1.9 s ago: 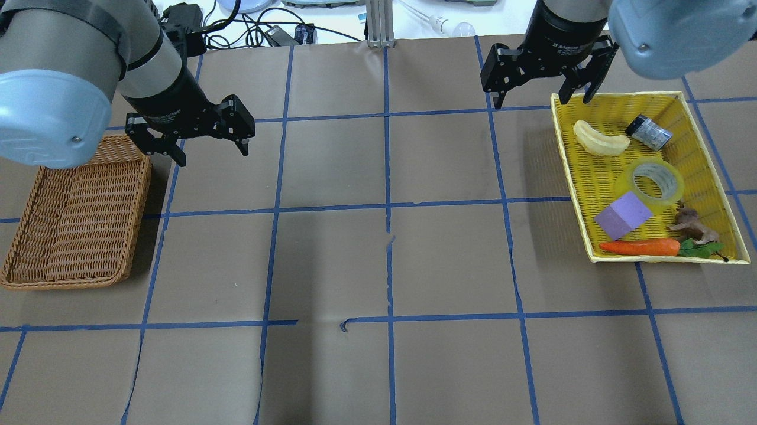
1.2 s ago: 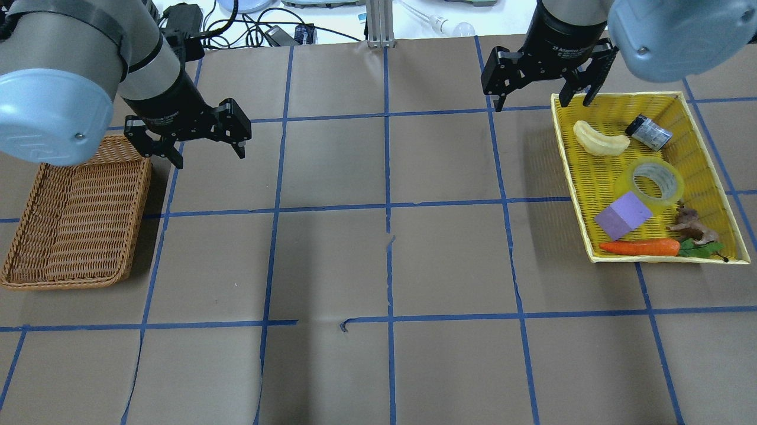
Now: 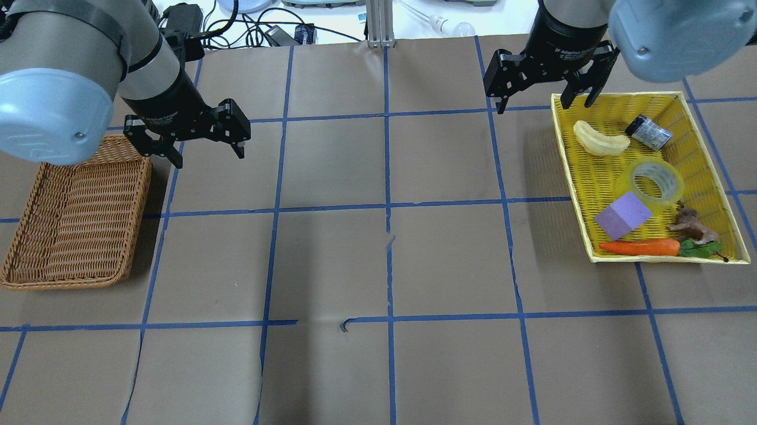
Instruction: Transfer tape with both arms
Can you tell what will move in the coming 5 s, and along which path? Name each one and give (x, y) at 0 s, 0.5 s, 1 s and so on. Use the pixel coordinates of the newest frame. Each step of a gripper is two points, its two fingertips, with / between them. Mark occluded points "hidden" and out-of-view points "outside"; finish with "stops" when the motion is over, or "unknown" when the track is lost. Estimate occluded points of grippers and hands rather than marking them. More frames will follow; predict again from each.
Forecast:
yellow tape roll: (652, 187) (652, 187) (652, 187) (652, 187) (652, 187) (652, 187) (652, 187) (649, 167) (644, 137) (567, 106) (478, 98)
robot's right gripper: (502, 108)/(561, 104) (504, 107)/(563, 102) (519, 102)/(577, 96) (600, 101)/(649, 87) (656, 124)/(691, 104) (657, 161)/(684, 144) (654, 179)/(672, 168) (661, 172)/(668, 168) (663, 130)/(670, 125) (592, 93)/(601, 89) (492, 93)/(501, 91)

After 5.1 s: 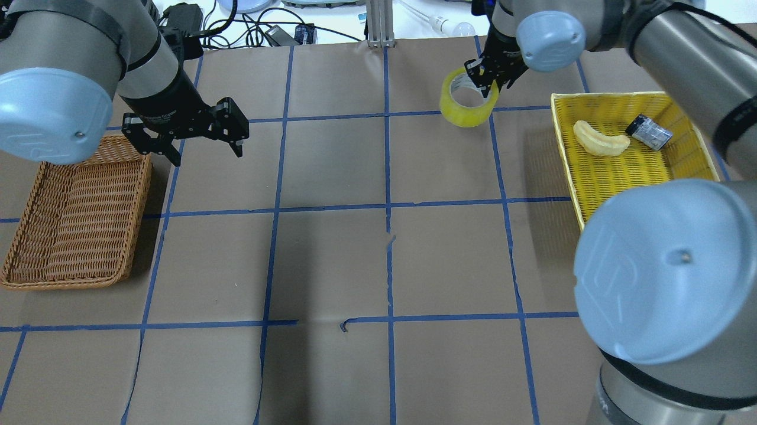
yellow tape roll: (468, 98) (404, 110) (386, 121) (387, 123) (387, 125) (388, 126) (388, 126) (388, 126) (388, 126) (387, 124) (375, 108)
robot's left gripper: (182, 162)/(238, 153) (180, 161)/(236, 153) (180, 161)/(236, 153) (180, 160)/(236, 153) (177, 158)/(233, 150) (210, 118)/(258, 108) (264, 94)/(306, 83) (320, 111)/(357, 100) (346, 133)/(380, 124) (360, 137)/(375, 133) (351, 115)/(361, 112)
robot's right gripper: (484, 93)/(493, 91) (416, 104)/(425, 103) (402, 117)/(410, 115) (393, 116)/(417, 111) (398, 102)/(439, 92) (461, 104)/(514, 94) (493, 131)/(552, 121) (502, 121)/(562, 112) (519, 106)/(580, 100) (520, 102)/(581, 95) (522, 99)/(582, 91)

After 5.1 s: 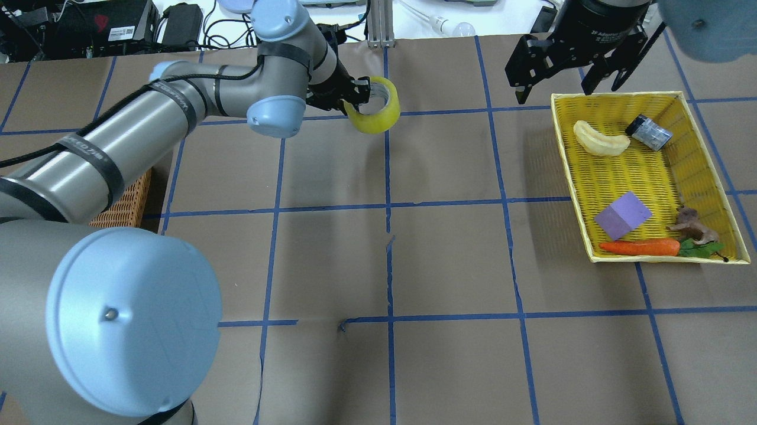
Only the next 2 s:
yellow tape roll: (373, 105) (259, 91) (116, 129) (92, 186) (86, 214)
robot's left gripper: (345, 111)/(355, 109) (235, 93)/(246, 92) (90, 129)/(101, 129) (51, 186)/(62, 186) (16, 190)/(53, 191)

